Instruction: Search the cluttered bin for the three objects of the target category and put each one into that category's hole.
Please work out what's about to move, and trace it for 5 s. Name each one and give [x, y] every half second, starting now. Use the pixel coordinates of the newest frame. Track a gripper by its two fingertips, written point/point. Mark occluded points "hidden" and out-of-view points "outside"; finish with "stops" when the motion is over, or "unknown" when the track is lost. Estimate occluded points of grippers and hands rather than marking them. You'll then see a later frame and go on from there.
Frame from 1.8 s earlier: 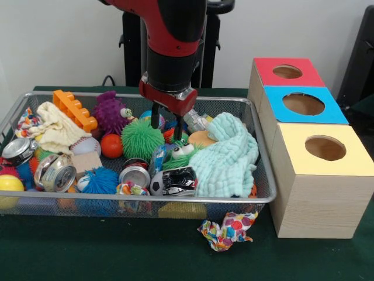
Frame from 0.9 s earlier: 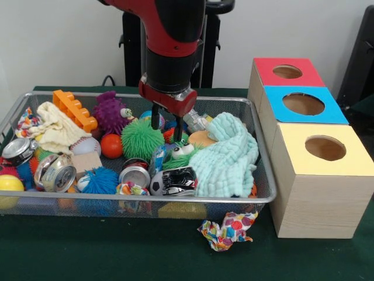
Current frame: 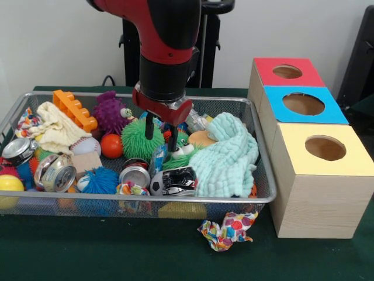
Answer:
crushed clear plastic bottle with blue label: [162, 162] [162, 162] [160, 163] [157, 165] [159, 164] [160, 164] [161, 162] [161, 163] [163, 161] [168, 150] [166, 140]
green spiky toy with eyes: [182, 156] [182, 156] [182, 156] [182, 156] [183, 155] [184, 155] [184, 155] [184, 157] [185, 156] [189, 153] [188, 153]
gripper: [164, 149]/[148, 140] [160, 151]/[144, 142] [156, 160]/[140, 150] [148, 173]/[133, 163] [152, 177]/[137, 168] [155, 176]/[141, 166] [153, 169]/[149, 166] [153, 169]/[152, 168] [154, 166]/[153, 165] [159, 156]/[158, 155] [156, 145]/[154, 144]

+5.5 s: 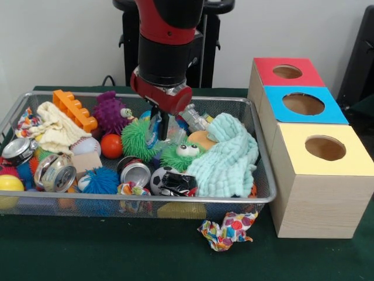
crushed clear plastic bottle with blue label: [164, 130] [167, 125] [182, 118] [199, 111] [199, 107] [193, 100] [198, 84] [205, 68] [226, 70] [240, 79] [242, 85]
gripper: [154, 136]/[152, 135] [155, 130]/[153, 129] [175, 120]/[173, 119] [194, 113]/[192, 112] [190, 111]/[189, 110] [182, 104]/[181, 103] [187, 86]/[186, 85] [192, 70]/[191, 69] [221, 72]/[220, 71] [229, 82]/[228, 81] [229, 89]/[228, 87]

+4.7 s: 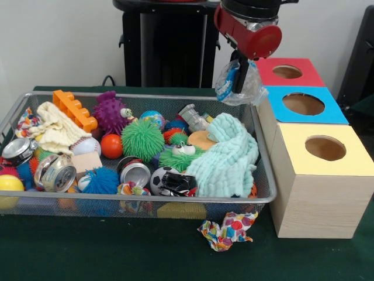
crushed clear plastic bottle with blue label: [240, 84] [244, 85] [250, 89] [263, 87] [271, 76] [277, 64] [296, 58] [313, 58] [297, 59] [272, 69] [263, 85]
gripper: [229, 86]/[227, 85] [231, 89]/[230, 87] [239, 89]/[238, 88] [249, 92]/[247, 91] [258, 81]/[256, 79] [260, 65]/[258, 64] [287, 61]/[285, 60] [306, 60]/[304, 59] [284, 61]/[282, 59] [259, 70]/[258, 68] [251, 87]/[251, 86]

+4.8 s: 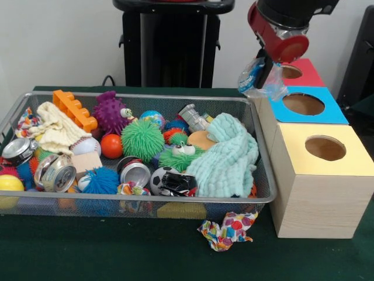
crushed clear plastic bottle with blue label: [262, 80] [265, 93] [274, 93] [287, 89] [301, 83] [315, 84] [316, 89] [319, 95] [329, 86] [328, 62] [310, 53]
gripper: [251, 80]/[250, 79] [255, 93]/[254, 91] [261, 95]/[261, 93] [277, 89]/[276, 87] [291, 82]/[290, 81] [306, 83]/[305, 82] [305, 90]/[304, 89] [309, 95]/[308, 94] [321, 85]/[321, 84] [318, 62]/[318, 61] [299, 51]/[299, 50]

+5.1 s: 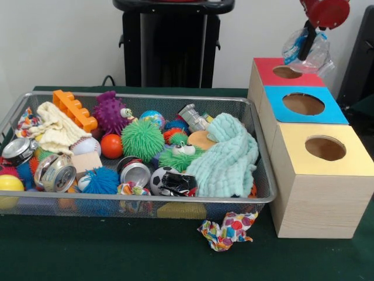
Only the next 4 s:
crushed clear plastic bottle with blue label: [306, 52] [294, 67] [289, 74] [283, 79] [278, 86] [280, 96] [285, 101] stops
gripper: [296, 53]/[296, 52] [284, 69]/[283, 68] [279, 74]/[279, 72] [273, 77]/[273, 76] [267, 86]/[267, 84] [271, 97]/[271, 96] [274, 99]/[274, 98] [275, 99]/[274, 98] [279, 100]/[278, 98]

